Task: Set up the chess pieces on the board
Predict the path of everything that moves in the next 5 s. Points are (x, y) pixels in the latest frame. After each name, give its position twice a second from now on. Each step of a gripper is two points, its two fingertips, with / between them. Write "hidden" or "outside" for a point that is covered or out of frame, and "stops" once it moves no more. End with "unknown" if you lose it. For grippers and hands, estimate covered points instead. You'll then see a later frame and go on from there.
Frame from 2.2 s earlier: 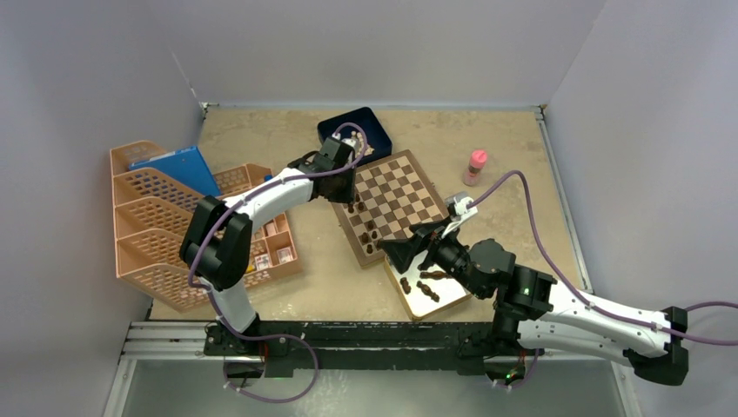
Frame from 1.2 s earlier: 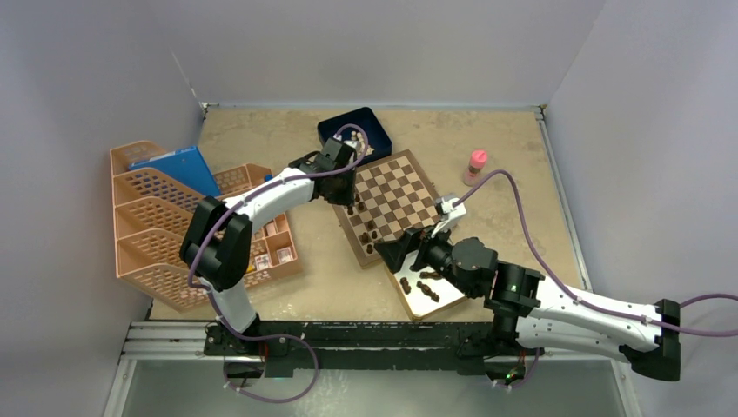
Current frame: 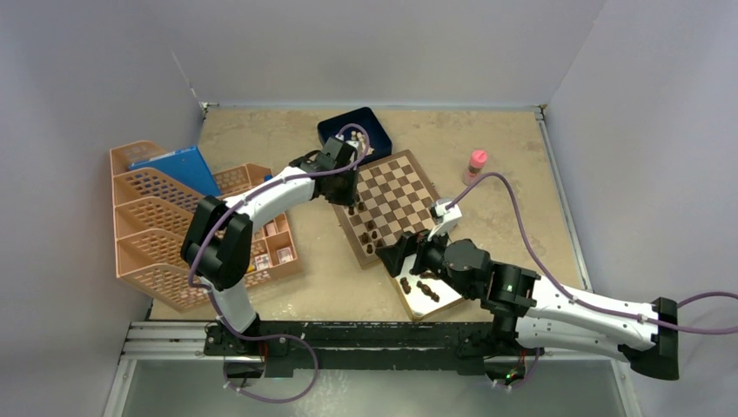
robot's left gripper: (349, 203)/(355, 204) (350, 203)/(355, 204) (351, 202)/(355, 202) (349, 201)/(353, 202) (348, 202)/(350, 202) (348, 201)/(350, 202) (347, 203)/(349, 203) (347, 202)/(349, 203) (347, 203)/(351, 204) (346, 203)/(356, 205) (332, 178)/(356, 183)
robot's right gripper: (377, 249)/(406, 237) (378, 248)/(407, 237) (378, 248)/(407, 237) (379, 248)/(407, 237) (379, 248)/(407, 237) (380, 248)/(408, 237) (380, 248)/(409, 237) (381, 248)/(409, 237) (380, 248)/(409, 237) (380, 247)/(409, 237) (389, 243)/(418, 247)

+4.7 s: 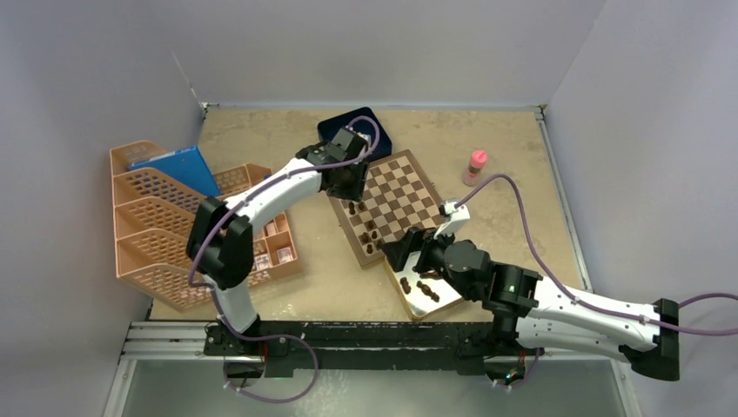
tall dark chess piece: (435, 275) hidden hidden (435, 275) (435, 275) (435, 274) (433, 271) (433, 266) (434, 240) (419, 214) (383, 220)
robot's left gripper: (346, 197)/(360, 199) (320, 188)/(346, 195) (309, 221)/(334, 237) (314, 229)/(337, 246) (312, 228)/(335, 246) (313, 228)/(336, 246) (314, 229)/(336, 246) (313, 228)/(335, 244) (316, 230)/(336, 244) (333, 230)/(353, 237) (353, 190)/(367, 195)
robot's right gripper: (383, 244)/(412, 238) (388, 249)/(416, 255) (388, 264)/(404, 272) (417, 249)/(428, 262) (433, 254)/(442, 269) (432, 258)/(441, 274) (431, 262)/(438, 274) (434, 266)/(436, 269) (437, 241)/(439, 244) (420, 207)/(423, 208) (381, 226)/(383, 225)

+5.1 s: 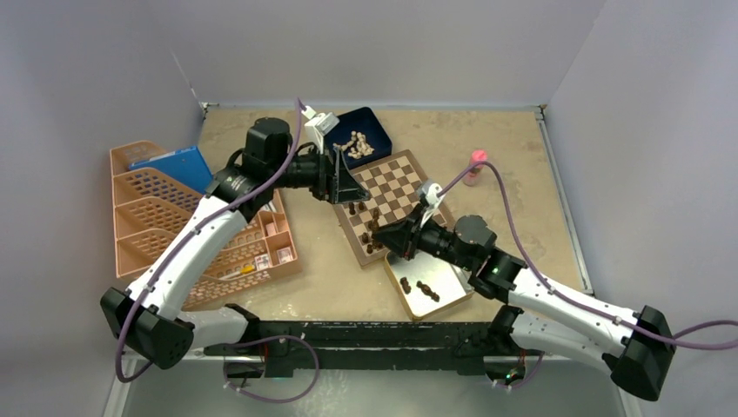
tall dark chess piece: (372, 229) (363, 238) (360, 237) (359, 238) (358, 238) (374, 243) (386, 246) stops
robot's left gripper: (356, 189)/(369, 195) (357, 203)/(366, 209) (357, 212)/(363, 216) (359, 216)/(362, 219) (360, 220)/(361, 220) (349, 194)/(351, 195) (342, 183)/(344, 184) (344, 179)/(346, 180) (342, 186)/(344, 186) (343, 189)/(345, 189) (344, 193)/(346, 193)
robot's right gripper: (373, 233)/(375, 231) (361, 242)/(363, 239) (358, 240)/(360, 237) (358, 241)/(360, 238) (355, 242)/(357, 239) (373, 241)/(375, 238) (385, 239)/(388, 237) stops

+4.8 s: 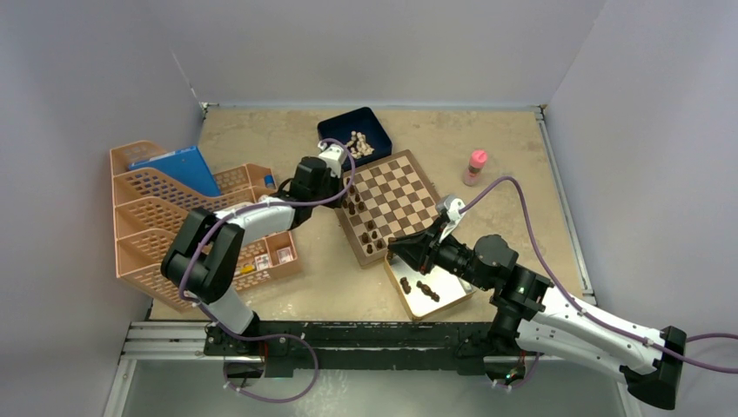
tall dark chess piece: (390, 250) (390, 250) (390, 250) (390, 250) (381, 248) (376, 233) (383, 203) (379, 195) (376, 192) (368, 192) (356, 191)
robot's left gripper: (343, 193)/(345, 193) (345, 192)/(347, 193) (344, 193)/(348, 194) (344, 193)/(350, 195) (338, 176)/(348, 178) (325, 174)/(336, 179) (352, 202)/(357, 204) (366, 196)/(369, 196) (377, 199)/(379, 197) (374, 194)/(376, 194) (359, 186)/(362, 186)
robot's right gripper: (389, 243)/(392, 241) (390, 242)/(392, 240) (390, 242)/(392, 240) (390, 242)/(392, 240) (385, 245)/(387, 243) (370, 232)/(372, 232) (389, 192)/(389, 194) (387, 185)/(386, 187) (384, 185)/(383, 186) (380, 187)/(379, 188) (393, 192)/(393, 197)

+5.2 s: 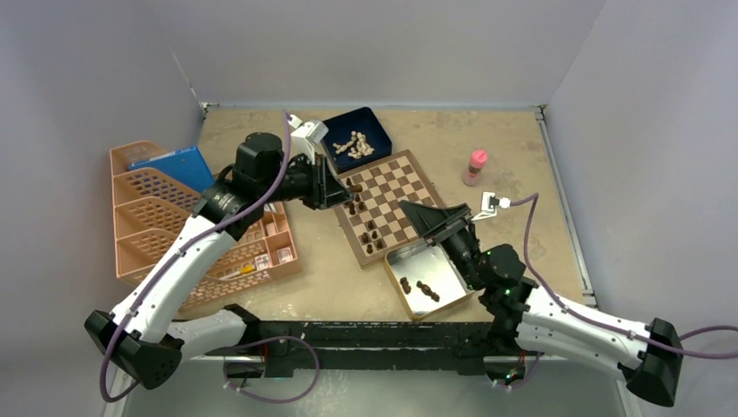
tall dark chess piece: (351, 190) (353, 204) (356, 219) (357, 225) stops
robot's left gripper: (350, 194)/(353, 195) (340, 218)/(344, 219) (351, 224)/(355, 225) (354, 231)/(357, 232) (355, 231)/(359, 232) (356, 230)/(361, 232) (355, 228)/(362, 231) (354, 217)/(362, 221) (354, 221)/(361, 225) (357, 222)/(363, 225) (359, 225)/(362, 226)
robot's right gripper: (400, 201)/(405, 205) (410, 214)/(424, 215) (421, 216)/(436, 218) stops

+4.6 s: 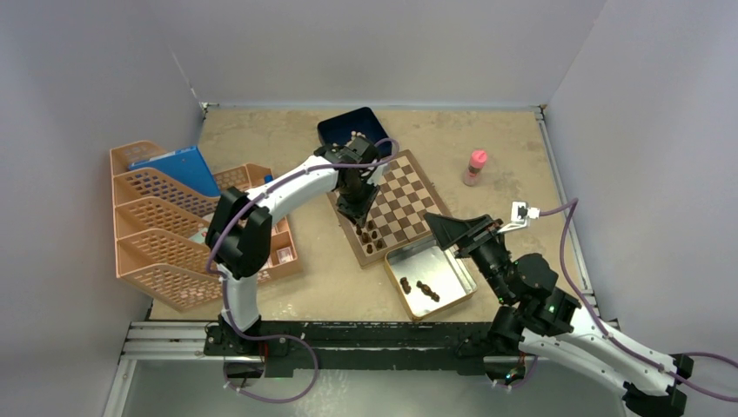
robot's left gripper: (357, 223)/(363, 225) (359, 225)/(362, 226) (358, 222)/(361, 223) (356, 217)/(359, 219) (355, 213)/(358, 215) (354, 213)/(359, 215) (357, 203)/(367, 207) (333, 187)/(355, 195) (312, 212)/(333, 224) stops
robot's right gripper: (425, 214)/(440, 216) (424, 214)/(440, 216) (424, 214)/(440, 216) (426, 214)/(441, 216) (426, 214)/(441, 216) (426, 214)/(441, 216) (413, 219)/(435, 225) (414, 236)/(441, 252) (424, 266)/(434, 272) (421, 275)/(434, 279) (409, 268)/(424, 269)

